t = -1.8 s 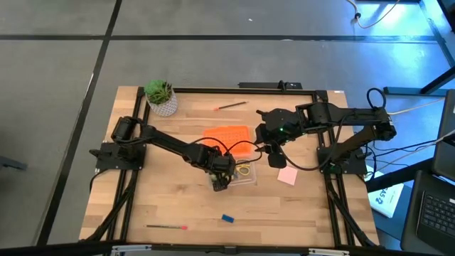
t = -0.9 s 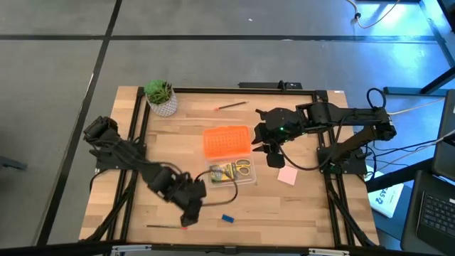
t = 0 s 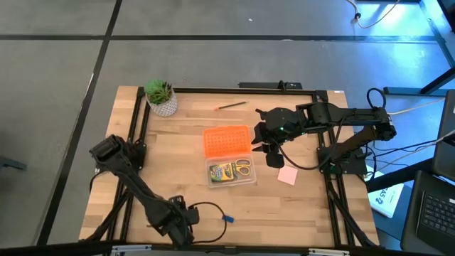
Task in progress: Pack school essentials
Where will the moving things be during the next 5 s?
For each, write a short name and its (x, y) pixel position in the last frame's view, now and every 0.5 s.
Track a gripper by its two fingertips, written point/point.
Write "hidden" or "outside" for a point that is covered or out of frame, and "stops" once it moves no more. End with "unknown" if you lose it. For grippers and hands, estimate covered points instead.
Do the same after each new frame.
pencil with pink eraser cap: (167, 227) (167, 227) (167, 227) hidden hidden hidden hidden hidden (186, 212) (205, 187) (224, 176)
robot's left gripper: (184, 214)/(186, 234) (181, 219)/(184, 238) (182, 219)/(185, 237) (182, 220)/(185, 232) (181, 224)/(183, 233) (182, 225)/(183, 231) (183, 227)/(184, 230) (187, 225)/(187, 226) (203, 210)/(203, 210) (215, 189)/(215, 189) (237, 174)/(237, 175)
robot's right gripper: (253, 150)/(253, 144) (253, 150)/(253, 144) (253, 150)/(253, 144) (253, 150)/(253, 144) (253, 150)/(253, 144) (253, 150)/(253, 144) (253, 150)/(253, 144) (255, 149)/(254, 143) (261, 147)/(260, 140) stops

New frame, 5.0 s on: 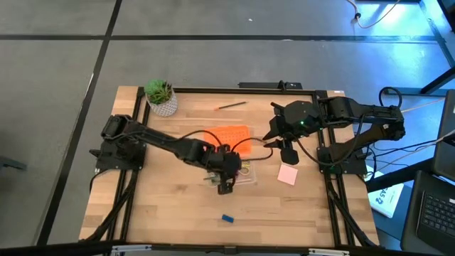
robot's left gripper: (237, 174)/(237, 175) (247, 172)/(247, 173) (245, 178)/(245, 179) (244, 179)/(244, 180) (244, 178)/(244, 179) (244, 175)/(245, 178) (240, 154)/(241, 157) (226, 120)/(227, 122) (216, 100)/(218, 102) (214, 101)/(216, 104) (212, 103)/(214, 107)
robot's right gripper: (264, 146)/(264, 140) (264, 146)/(264, 140) (266, 147)/(265, 140) (272, 148)/(271, 142) (272, 148)/(271, 142) (272, 148)/(271, 142) (272, 148)/(271, 142) (272, 148)/(271, 142) (266, 142)/(266, 136) (263, 129)/(263, 124) (263, 122)/(264, 116)

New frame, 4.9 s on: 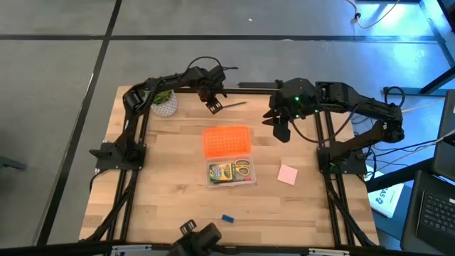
pencil with orange eraser cap: (231, 106) (231, 106) (231, 106) (231, 106) (231, 106) (231, 106) (229, 107) (232, 117) (238, 132) (237, 162) (240, 179)
robot's left gripper: (211, 103)/(213, 107) (216, 106)/(218, 109) (216, 107)/(218, 111) (216, 109)/(218, 113) (217, 110)/(217, 112) (216, 111)/(216, 112) (215, 112)/(215, 112) (217, 121)/(217, 121) (219, 137)/(220, 138) (216, 170)/(217, 170) (214, 180)/(214, 181)
robot's right gripper: (263, 123)/(264, 118) (264, 116)/(265, 110) (264, 113)/(266, 108) (264, 113)/(266, 108) (264, 113)/(266, 108) (264, 113)/(266, 108) (266, 115)/(268, 110) (278, 120)/(280, 115) (285, 125)/(286, 119) (289, 139)/(288, 134) (290, 144)/(289, 138)

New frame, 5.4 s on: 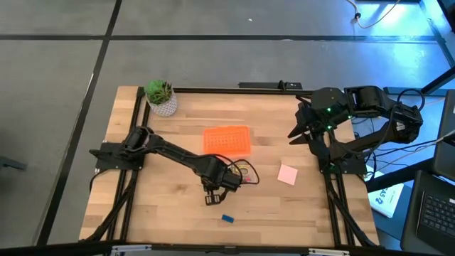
robot's left gripper: (210, 184)/(210, 185) (211, 181)/(211, 182) (214, 181)/(215, 185) (216, 169)/(218, 173) (222, 146)/(223, 151) (224, 154)/(224, 159) (224, 156)/(224, 161) (225, 149)/(225, 155) stops
robot's right gripper: (290, 144)/(289, 138) (290, 144)/(289, 138) (290, 144)/(289, 138) (302, 149)/(301, 143) (302, 159)/(302, 154) (299, 158)/(299, 152) (295, 156)/(296, 151) (295, 160)/(296, 149) (294, 160)/(295, 149) (296, 160)/(298, 148) (296, 167)/(300, 150)

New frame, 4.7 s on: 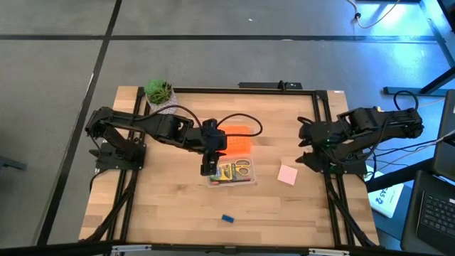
robot's right gripper: (296, 161)/(300, 147) (293, 173)/(297, 156) (281, 176)/(287, 160) (283, 177)/(289, 160) (285, 179)/(290, 162) stops

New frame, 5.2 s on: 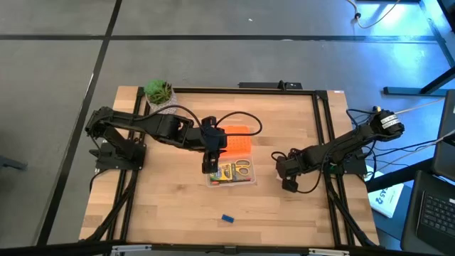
pink sticky note pad: (287, 174) (286, 173) (285, 172) hidden (258, 169) (248, 170) stops
robot's right gripper: (284, 181)/(288, 164) (284, 178)/(287, 165) (280, 179)/(282, 166) (267, 176)/(267, 163) (250, 175)/(249, 162) (248, 177)/(245, 164) (246, 178)/(243, 166) stops

